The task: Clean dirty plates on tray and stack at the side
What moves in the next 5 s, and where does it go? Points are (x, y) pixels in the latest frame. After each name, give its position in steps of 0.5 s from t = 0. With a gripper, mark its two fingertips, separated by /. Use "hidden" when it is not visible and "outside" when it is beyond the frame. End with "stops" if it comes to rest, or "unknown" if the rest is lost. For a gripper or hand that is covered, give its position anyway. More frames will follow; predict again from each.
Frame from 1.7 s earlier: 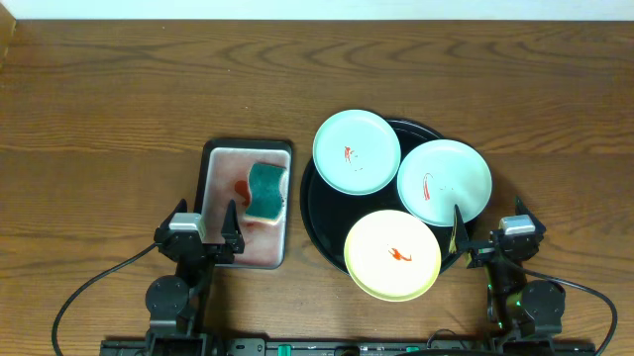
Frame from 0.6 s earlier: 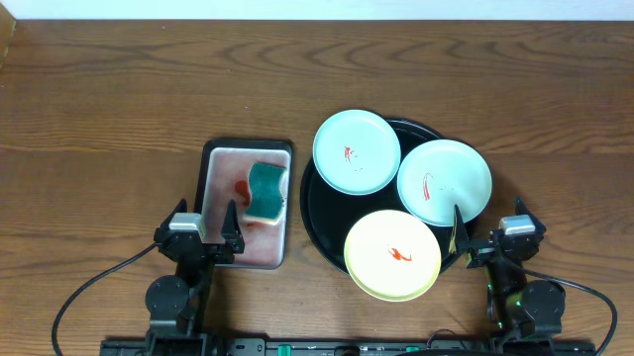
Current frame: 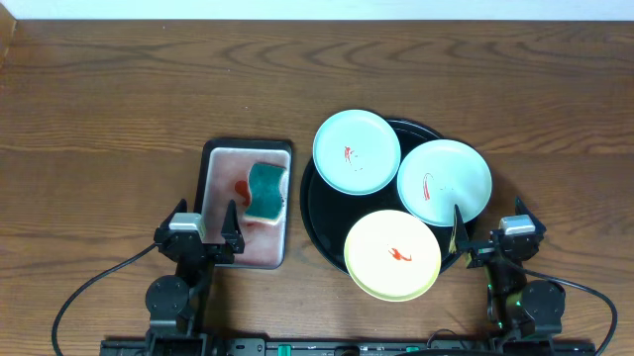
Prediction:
yellow plate: (392, 255) (392, 255) (392, 255) (392, 255) (392, 255) (392, 255) (393, 255) (397, 253) (402, 250) (395, 244) (379, 235)
mint green plate: (444, 183) (444, 183) (444, 183) (444, 183) (444, 183) (444, 183) (444, 183) (442, 180) (441, 178) (434, 171) (429, 164)
mint green plate: (357, 151) (357, 151) (357, 151) (357, 151) (357, 151) (357, 151) (356, 151) (355, 151) (353, 151) (346, 151) (340, 149)
round black tray: (388, 201) (388, 201) (388, 201) (388, 201) (388, 201) (388, 201) (388, 201) (386, 199) (384, 198) (380, 196) (376, 195)
robot's left gripper: (186, 204)/(231, 205) (186, 204)/(231, 205) (186, 204)/(231, 205) (186, 204)/(231, 205) (186, 204)/(231, 205) (203, 191)/(248, 204) (222, 178)/(263, 177) (221, 210)/(261, 202) (219, 204)/(260, 197) stops
robot's right gripper: (456, 206)/(511, 199) (456, 206)/(511, 199) (456, 206)/(511, 199) (456, 206)/(511, 199) (454, 206)/(509, 197) (440, 222)/(491, 202) (430, 162)/(473, 141) (437, 222)/(471, 229) (434, 263)/(453, 272) (432, 252)/(432, 252) (423, 226)/(423, 226)

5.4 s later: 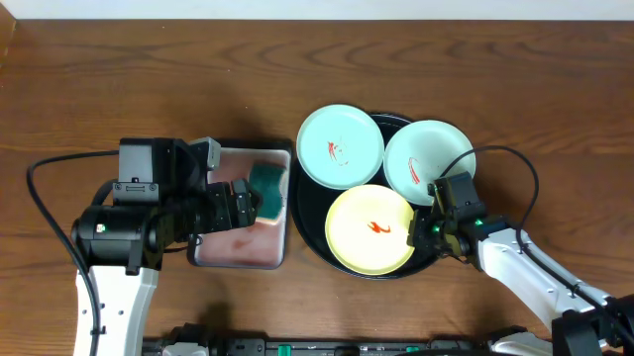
green and yellow sponge: (266, 192) (265, 193) (264, 196) (260, 203) (257, 210) (253, 215) (295, 205) (324, 202) (331, 210) (338, 218) (365, 218)
rectangular tray of soapy water: (241, 204) (241, 204) (240, 205) (235, 210) (231, 215) (226, 220) stops
robot's left gripper: (219, 204)/(260, 197) (215, 219)/(250, 212) (251, 201)/(271, 201) (250, 212)/(260, 212) (246, 212)/(263, 211) (251, 213)/(253, 213) (277, 194)/(279, 194) (353, 192)/(355, 192) (390, 221)/(392, 221) (348, 228)/(350, 228) (360, 214)/(363, 214)
robot's right gripper: (413, 232)/(413, 232) (406, 232)/(416, 234) (412, 231)/(427, 232) (413, 236)/(429, 237) (411, 235)/(430, 236) (413, 233)/(436, 235) (412, 236)/(414, 237) (410, 228)/(410, 228) stops

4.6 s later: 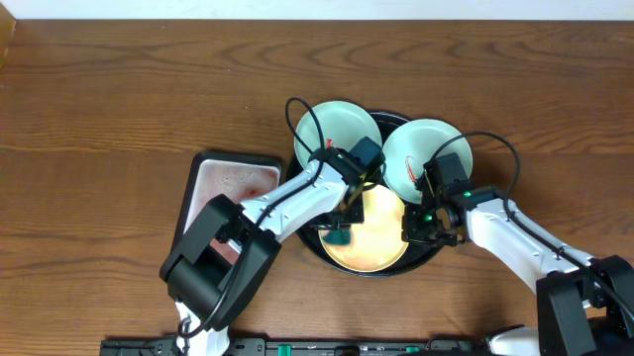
mint green plate: (427, 161) (435, 162) (440, 164) (440, 166) stops
mint green plate: (338, 143) (347, 138) (353, 135) stops
green and yellow sponge: (340, 220) (371, 218) (373, 215) (345, 208) (365, 200) (367, 200) (368, 201) (368, 210) (382, 226) (347, 209) (364, 197)
robot's left gripper: (335, 225)/(337, 225) (377, 214)/(379, 214) (377, 223)/(379, 223) (331, 214)/(333, 214) (374, 200)/(376, 200) (378, 212)/(380, 212) (328, 204)/(330, 205) (373, 209)/(375, 209) (392, 233)/(394, 232) (328, 211)/(330, 211) (320, 184)/(323, 184)

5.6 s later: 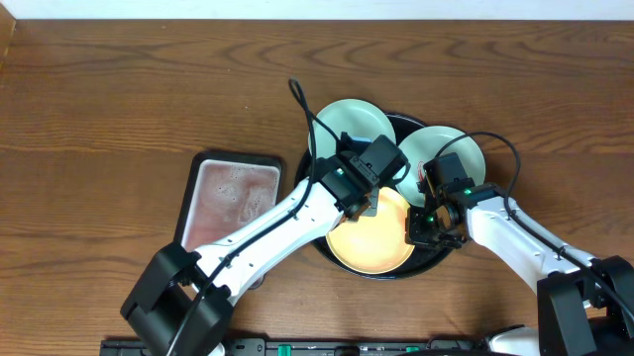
yellow plate: (371, 229) (369, 228) (367, 226) (367, 224) (374, 229) (389, 219) (401, 205) (400, 193) (391, 188) stops
green and yellow sponge: (364, 200) (360, 212) (349, 207) (346, 206) (275, 207) (239, 219) (239, 227) stops
robot's left gripper: (351, 194)/(354, 194) (368, 225)/(371, 225) (331, 201)/(333, 201) (327, 178)/(329, 179) (252, 189)/(256, 189) (224, 214)/(240, 209) (225, 214)/(258, 205) stops
robot's right gripper: (413, 239)/(413, 239) (414, 239)/(414, 239) (408, 239)/(408, 239) (410, 241)/(410, 241) (412, 239)/(412, 239) (434, 218)/(434, 218) (449, 200)/(449, 200) (435, 183)/(435, 183) (426, 181)/(426, 181) stops

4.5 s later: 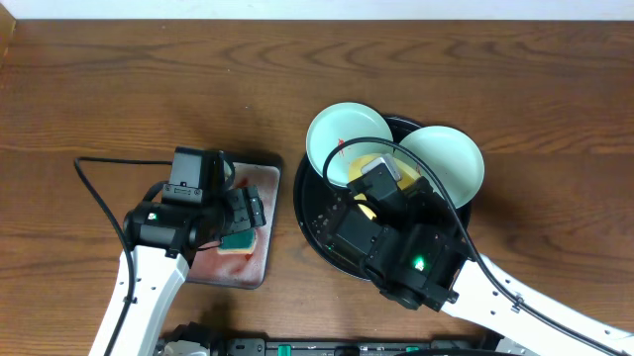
yellow plate: (387, 188) (386, 187) (386, 188) (384, 195) (406, 192) (381, 189) (392, 186) (472, 176) (551, 165) (563, 185) (563, 190)
robot's right gripper: (424, 181)/(424, 181) (422, 180)/(422, 180) (423, 182)/(423, 182) (424, 189)/(424, 189) (448, 179)/(448, 179) (407, 177)/(407, 177) (415, 172)/(415, 172) (435, 172)/(435, 172) (598, 180)/(598, 180) (604, 220)/(604, 220) (581, 176)/(594, 193)

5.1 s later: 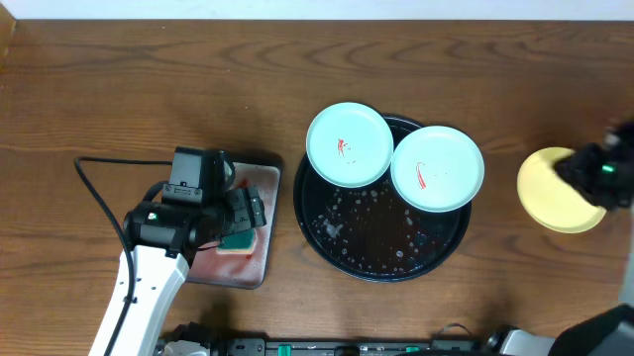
mint green plate: (437, 169) (438, 169) (438, 180) (414, 209) (390, 231) stops
green and yellow sponge: (239, 227) (239, 227) (239, 227) (239, 227) (239, 227) (239, 227) (239, 223) (239, 224) (239, 224) (239, 224) (239, 215)
robot's left gripper: (221, 216)/(262, 205) (221, 216)/(262, 205) (221, 216)/(262, 205) (221, 216)/(262, 205) (221, 216)/(262, 205) (212, 224)/(244, 212) (236, 219)/(239, 218) (227, 232)/(250, 225) (237, 238)/(246, 235) (226, 224)/(245, 219) (236, 231)/(238, 230)
robot's right gripper: (553, 165)/(569, 178) (476, 158)/(489, 159) (489, 178)/(489, 178) (445, 228)/(445, 228) (425, 219)/(438, 219) (430, 199)/(448, 197) (431, 210)/(447, 208) (430, 209)/(447, 207) (431, 210)/(447, 208) (431, 210)/(447, 208) (440, 215)/(453, 215)

